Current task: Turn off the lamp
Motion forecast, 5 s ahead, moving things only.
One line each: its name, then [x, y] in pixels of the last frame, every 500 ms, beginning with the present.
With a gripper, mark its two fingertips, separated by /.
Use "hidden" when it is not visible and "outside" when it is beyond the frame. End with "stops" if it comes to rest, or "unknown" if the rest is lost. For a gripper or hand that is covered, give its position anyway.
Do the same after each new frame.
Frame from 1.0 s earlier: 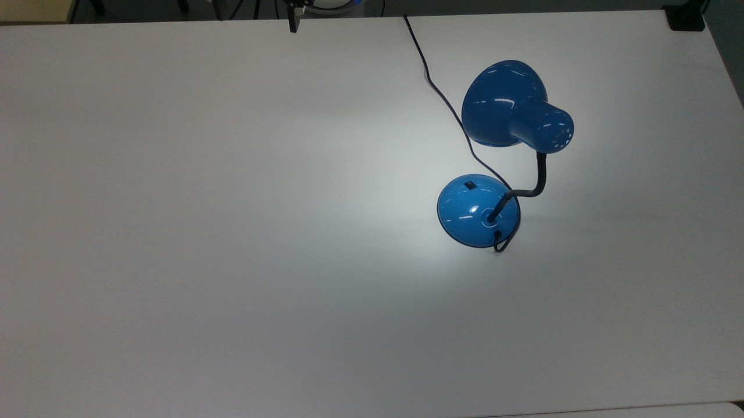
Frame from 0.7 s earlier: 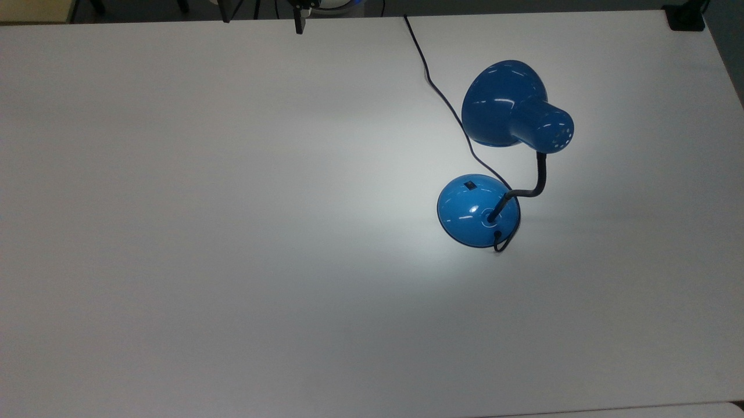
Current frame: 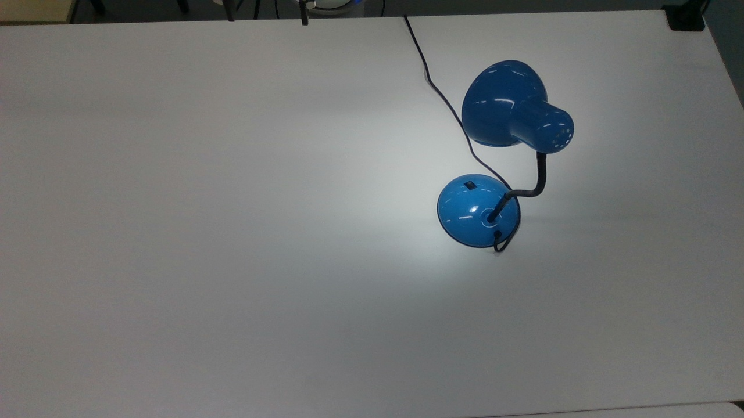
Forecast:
black two-finger gripper: [231, 21]/[305, 24] [252, 19]/[273, 32] [349, 50]/[365, 44] [400, 101]/[405, 99] [437, 142]/[442, 140] [459, 167]/[463, 166] [463, 178]/[468, 178] [467, 184]/[471, 184] stops

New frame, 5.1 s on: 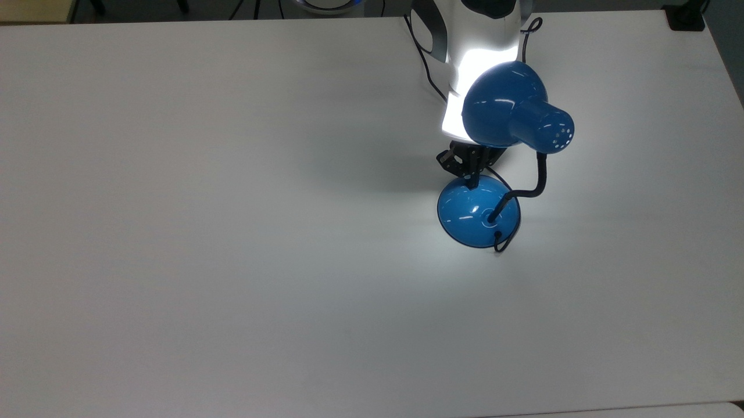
black two-finger gripper: [470, 187]/[474, 187] [470, 187]/[474, 187] [470, 187]/[474, 187] [470, 187]/[474, 187] [470, 187]/[474, 187] [470, 187]/[474, 187] [469, 187]/[474, 187] [468, 187]/[473, 187] [465, 185]/[470, 185] [452, 167]/[457, 167] [430, 131]/[434, 129]

